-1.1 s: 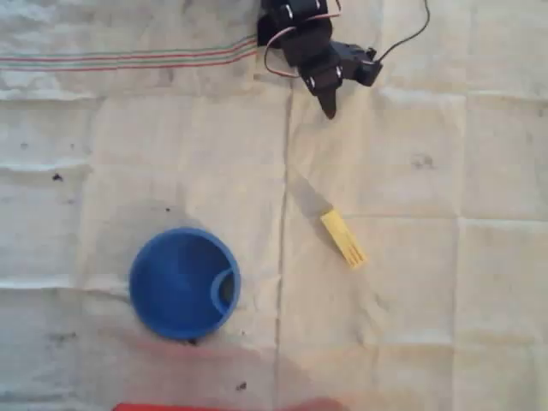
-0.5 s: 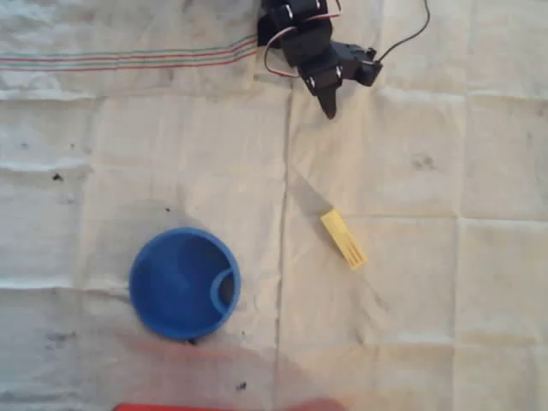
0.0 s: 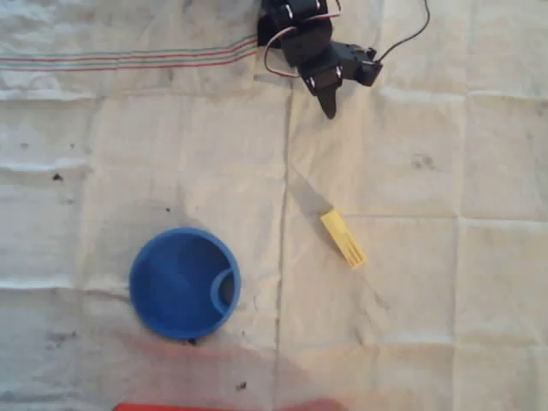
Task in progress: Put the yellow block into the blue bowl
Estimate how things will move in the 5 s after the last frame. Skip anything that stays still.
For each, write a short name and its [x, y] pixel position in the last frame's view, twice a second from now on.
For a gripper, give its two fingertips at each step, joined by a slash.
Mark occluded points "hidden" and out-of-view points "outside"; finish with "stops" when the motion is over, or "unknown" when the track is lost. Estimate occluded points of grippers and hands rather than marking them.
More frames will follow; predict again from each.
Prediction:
yellow block: [344, 239] [344, 239] [344, 239] [344, 239] [344, 239] [344, 239] [344, 239] [344, 239] [337, 241] [333, 249] [301, 259]
gripper: [329, 117]/[329, 117] [333, 120]/[333, 120] [346, 139]/[346, 139] [380, 228]/[380, 228] [339, 244]/[351, 238] [330, 245]/[367, 228] [321, 240]/[357, 225] [322, 251]/[357, 236] [327, 252]/[333, 249] [327, 255]/[334, 254] [304, 268]/[312, 270]

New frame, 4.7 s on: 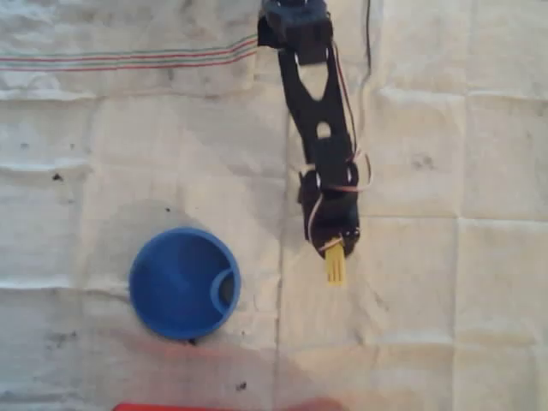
yellow block: [334, 253] [278, 263] [196, 272] [181, 286] [175, 286] [170, 287] stops
gripper: [330, 260]/[338, 260] [266, 271]/[273, 273] [194, 272]/[200, 277] [176, 287]/[182, 291] [153, 286]/[185, 312] [200, 257]/[201, 258] [284, 185]/[284, 185] [293, 121]/[293, 121] [314, 73]/[314, 73] [320, 88]/[320, 88] [317, 118]/[317, 118]

